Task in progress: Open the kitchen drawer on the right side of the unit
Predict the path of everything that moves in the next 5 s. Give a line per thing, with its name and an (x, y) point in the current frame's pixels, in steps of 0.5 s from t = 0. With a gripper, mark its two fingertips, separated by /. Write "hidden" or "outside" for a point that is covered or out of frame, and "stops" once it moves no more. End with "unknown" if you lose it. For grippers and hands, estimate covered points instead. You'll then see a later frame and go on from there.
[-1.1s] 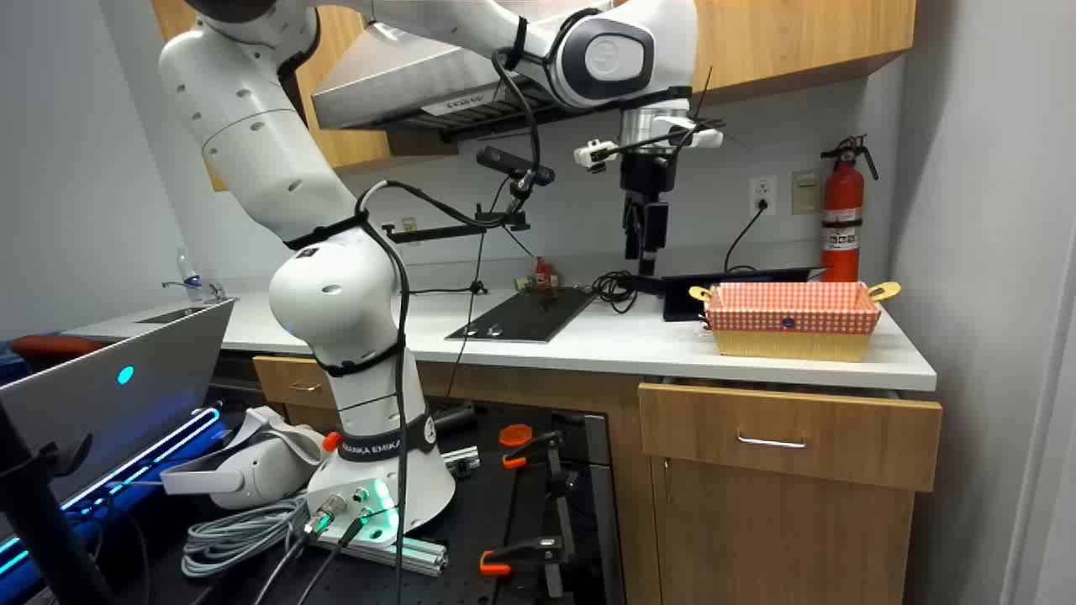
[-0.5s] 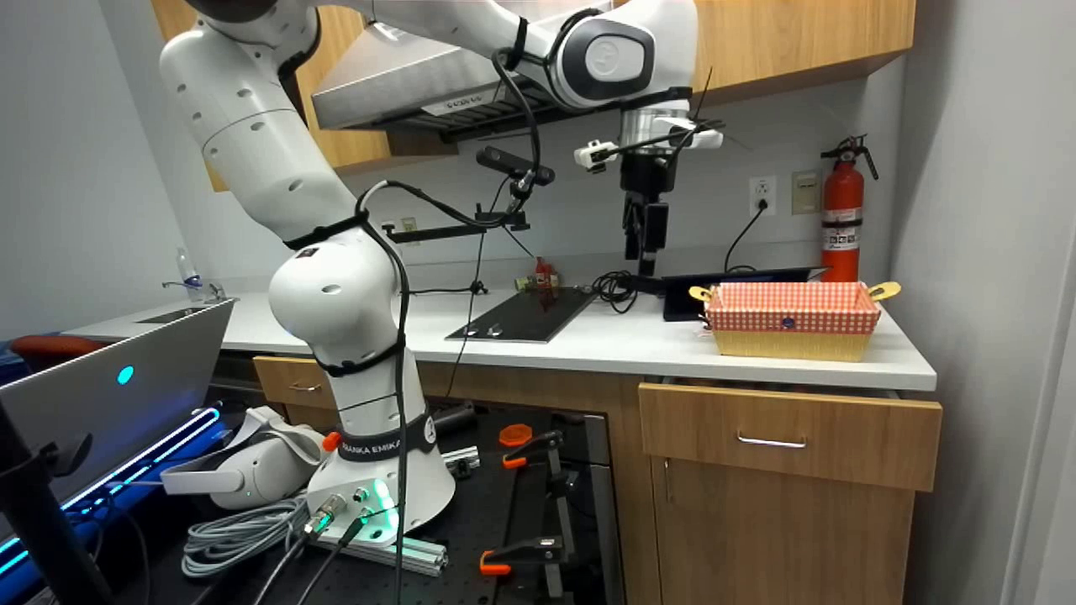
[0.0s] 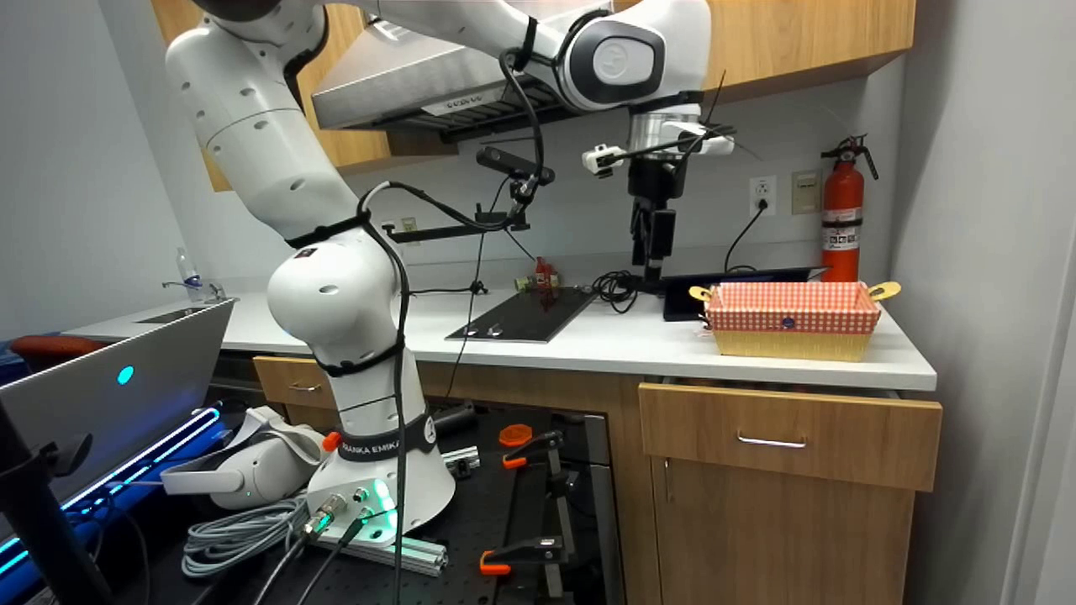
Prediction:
gripper: (652, 281)/(640, 265) (694, 317)/(682, 296) (754, 362)/(733, 335) (802, 382)/(773, 351) (821, 400)/(791, 365) (832, 415)/(805, 377) (839, 418)/(815, 379) (844, 420)/(821, 380) (845, 424)/(822, 384) (850, 438)/(829, 395) (853, 443)/(832, 400)

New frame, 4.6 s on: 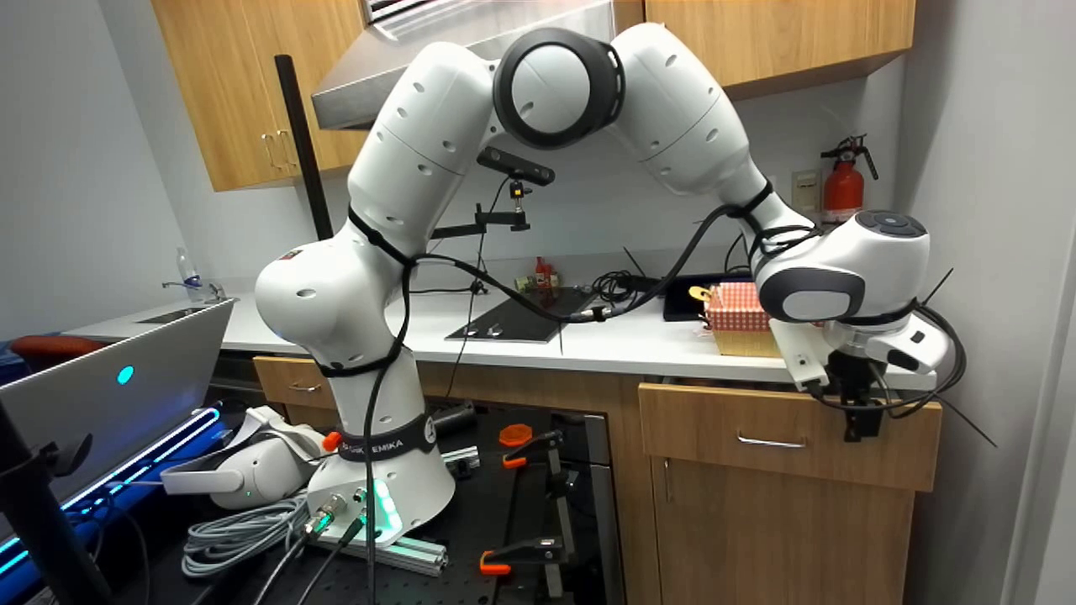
wooden drawer with metal handle: (788, 435) (788, 438) (794, 459) (801, 481) (806, 496) (810, 510) stops
gripper: (851, 439)/(830, 397) (856, 445)/(835, 402) (881, 478)/(856, 431) (933, 535)/(893, 481) (976, 599)/(924, 534) (996, 562)/(937, 502) (931, 428)/(880, 390) (839, 347)/(794, 322) (797, 312)/(750, 293) (785, 304)/(735, 287) (780, 306)/(730, 289)

